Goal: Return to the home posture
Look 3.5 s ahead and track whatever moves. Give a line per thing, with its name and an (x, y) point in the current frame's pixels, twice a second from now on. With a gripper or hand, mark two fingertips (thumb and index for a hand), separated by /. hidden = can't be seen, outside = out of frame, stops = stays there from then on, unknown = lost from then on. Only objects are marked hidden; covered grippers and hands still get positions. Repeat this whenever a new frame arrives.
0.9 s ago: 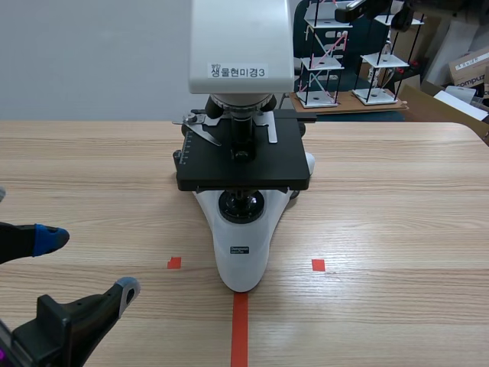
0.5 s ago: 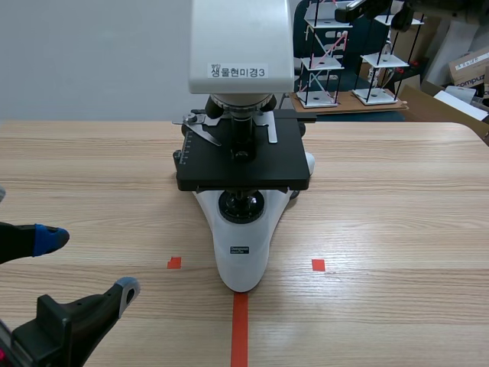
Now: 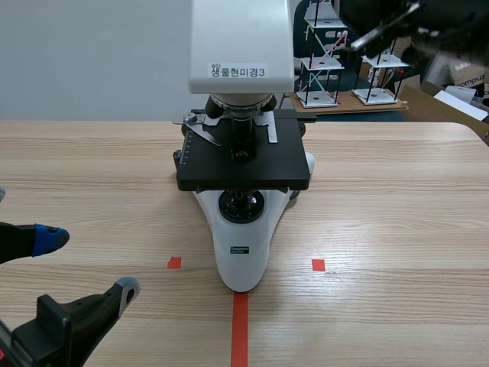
right robot hand: (408, 59)/(342, 55) (382, 133)/(380, 110) (355, 207)/(418, 165) (349, 217)/(425, 172) stops
robot's right gripper: outside (351, 141)/(421, 105) (367, 221)/(441, 175) (366, 215)/(441, 170) stops

